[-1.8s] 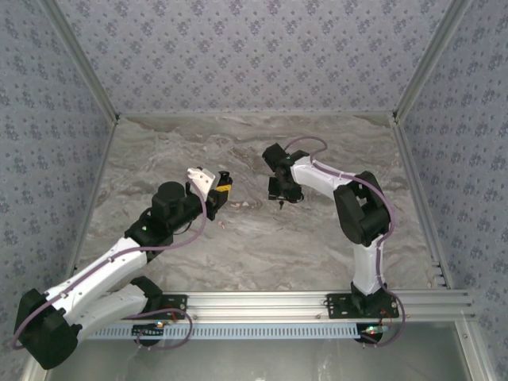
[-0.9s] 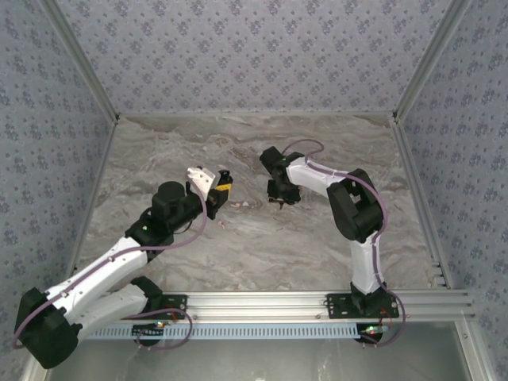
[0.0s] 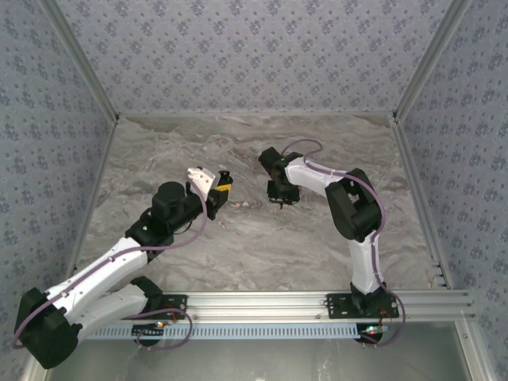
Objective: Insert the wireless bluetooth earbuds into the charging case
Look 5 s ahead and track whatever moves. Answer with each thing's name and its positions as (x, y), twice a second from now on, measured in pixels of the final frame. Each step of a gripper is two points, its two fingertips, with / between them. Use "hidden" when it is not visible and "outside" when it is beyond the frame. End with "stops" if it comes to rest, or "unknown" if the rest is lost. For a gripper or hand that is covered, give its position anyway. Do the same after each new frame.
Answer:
black round charging case: (225, 179) (231, 185) (238, 191) (245, 191) (250, 187) (250, 183) stops
robot's left gripper: (224, 183)/(228, 186) (229, 188)/(232, 191) (238, 195)/(241, 197) (246, 194)/(250, 197) (253, 188)/(255, 190) (255, 186)/(258, 188) stops
robot's right gripper: (280, 201)/(284, 202) (280, 199)/(284, 200) (278, 184)/(282, 185) (272, 170)/(276, 170) (256, 173)/(259, 172) (252, 175)/(256, 174) stops

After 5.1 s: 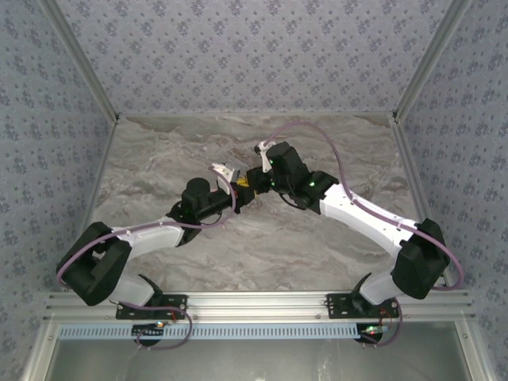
black round charging case: (248, 180) (250, 180) (255, 181) (261, 185) (262, 187) (262, 187) (260, 177) hidden hidden hidden (262, 165)
robot's left gripper: (254, 183)/(257, 185) (254, 182)/(257, 184) (255, 185)/(258, 188) (262, 190)/(264, 193) (263, 191)/(265, 195) (264, 189)/(266, 193) (261, 180)/(263, 183) (259, 169)/(262, 169) (259, 170)/(262, 170) (258, 167)/(262, 167) (256, 165)/(266, 164)
robot's right gripper: (250, 175)/(254, 173) (248, 176)/(258, 173) (271, 163)/(280, 162) (273, 176)/(276, 175) (267, 178)/(269, 177) (267, 180)/(268, 180) (278, 175)/(281, 174) (297, 176)/(301, 175) (299, 181)/(304, 181) stops

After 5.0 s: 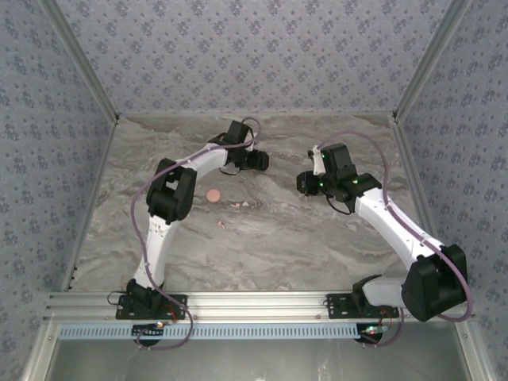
pink round charging case: (214, 195) (214, 195) (214, 195) (214, 195) (214, 196) (214, 196) (217, 197) (235, 200) (252, 202) (263, 203) (263, 204)
robot's left gripper: (256, 165)/(266, 164) (238, 157)/(254, 158) (209, 176)/(229, 178) (201, 192)/(223, 195) (203, 193)/(222, 196) (206, 194)/(222, 196) (210, 197)/(222, 198) (238, 181)/(250, 184) (254, 196)/(266, 199) (258, 202)/(271, 205) (257, 197)/(274, 201)
robot's right gripper: (299, 182)/(305, 182) (300, 182)/(306, 182) (299, 184)/(306, 183) (298, 184)/(306, 184) (298, 185)/(306, 185) (299, 186)/(307, 186) (300, 186)/(309, 186) (307, 191)/(315, 191) (310, 195)/(319, 195) (309, 196)/(317, 196) (306, 197)/(315, 198)

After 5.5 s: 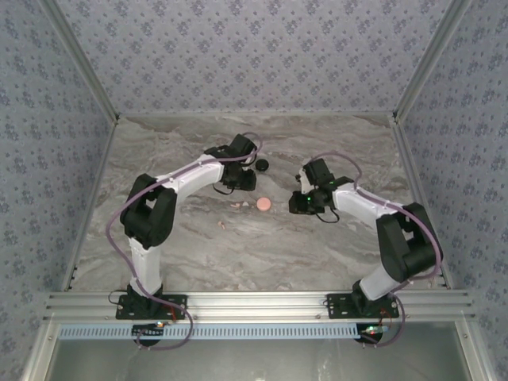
robot's left gripper: (243, 186)/(251, 186) (248, 194)/(252, 195) (250, 197)/(253, 198) (250, 201)/(254, 201) (249, 202)/(252, 203) (243, 195)/(250, 195) (250, 198)/(258, 197) (252, 201)/(259, 200) (254, 201)/(261, 200) stops
robot's right gripper: (292, 209)/(296, 209) (277, 210)/(278, 210) (273, 206)/(274, 207) (271, 202)/(272, 202) (274, 200)/(277, 200) (275, 196)/(282, 196) (269, 199)/(276, 200) (268, 200)/(273, 201) stops

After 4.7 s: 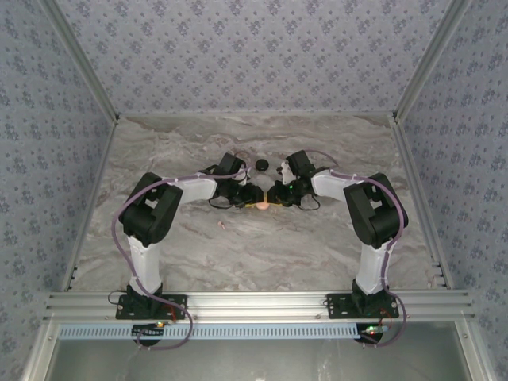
pink round charging case: (263, 203) (263, 203) (264, 202) (264, 202) (264, 202) (258, 187) (261, 177) stops
robot's left gripper: (257, 203)/(263, 201) (258, 203)/(264, 200) (259, 202)/(264, 199) (260, 201)/(265, 199) (261, 201)/(264, 200) (256, 188)/(259, 187) (259, 174)/(261, 174) (260, 176)/(262, 177) stops
robot's right gripper: (268, 201)/(271, 202) (268, 201)/(272, 202) (269, 201)/(273, 202) (270, 201)/(273, 202) (270, 201)/(275, 202) (278, 186)/(285, 188) (272, 181)/(278, 180) (269, 178)/(273, 176) (266, 179)/(268, 176) stops

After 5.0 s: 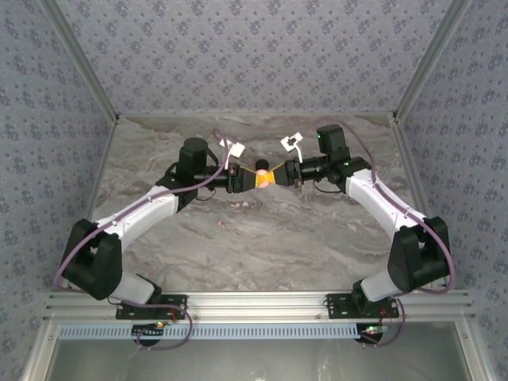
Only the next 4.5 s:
pink round charging case: (262, 179) (262, 179) (262, 179) (261, 178) (261, 180) (262, 183) (263, 183) (254, 179) (234, 176) (227, 179)
robot's left gripper: (259, 177)/(263, 180) (260, 180)/(263, 182) (260, 180)/(264, 183) (260, 182)/(262, 183) (260, 181)/(261, 184) (261, 184)/(262, 187) (262, 189)/(263, 193) (251, 179)/(253, 182) (232, 179)/(235, 182) (225, 184)/(228, 187)
robot's right gripper: (266, 177)/(267, 176) (266, 177)/(267, 176) (266, 177)/(267, 176) (267, 177)/(272, 174) (270, 183)/(278, 178) (268, 183)/(275, 177) (269, 179)/(279, 173) (281, 170)/(293, 166) (264, 191)/(274, 189) (241, 199)/(249, 198)

